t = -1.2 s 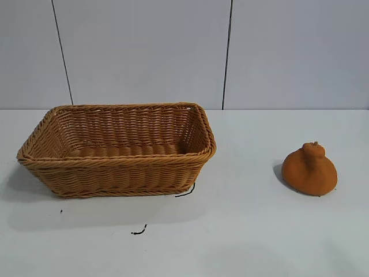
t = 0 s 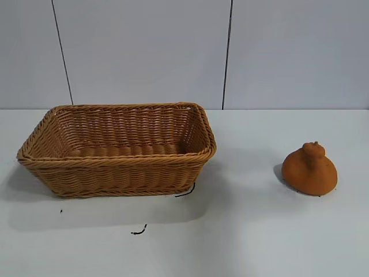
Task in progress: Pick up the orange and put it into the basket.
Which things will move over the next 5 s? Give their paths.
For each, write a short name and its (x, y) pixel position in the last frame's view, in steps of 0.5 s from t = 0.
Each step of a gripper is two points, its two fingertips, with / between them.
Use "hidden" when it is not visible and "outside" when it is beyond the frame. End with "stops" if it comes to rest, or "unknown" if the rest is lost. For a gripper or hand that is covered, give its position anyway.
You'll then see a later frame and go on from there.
orange with knobby top: (310, 170) (310, 170) (310, 170) (310, 107) (284, 54) (202, 43) (134, 103) (132, 143) (133, 149) stops
black robot gripper: outside (305, 107)/(363, 113) (288, 177)/(341, 182) (300, 116)/(336, 109) (280, 65)/(306, 50) (199, 55)/(223, 41) (131, 115)/(153, 101) (107, 129)/(149, 119) (152, 83)/(201, 79) (244, 62)/(291, 61) (288, 74)/(338, 76)

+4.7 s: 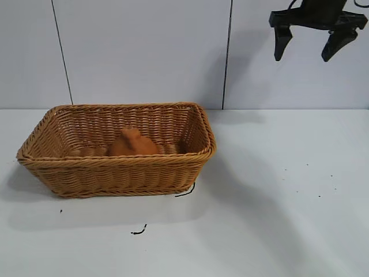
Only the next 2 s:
black robot gripper: (278, 61)/(325, 61) (293, 81)/(345, 84) outside outside outside

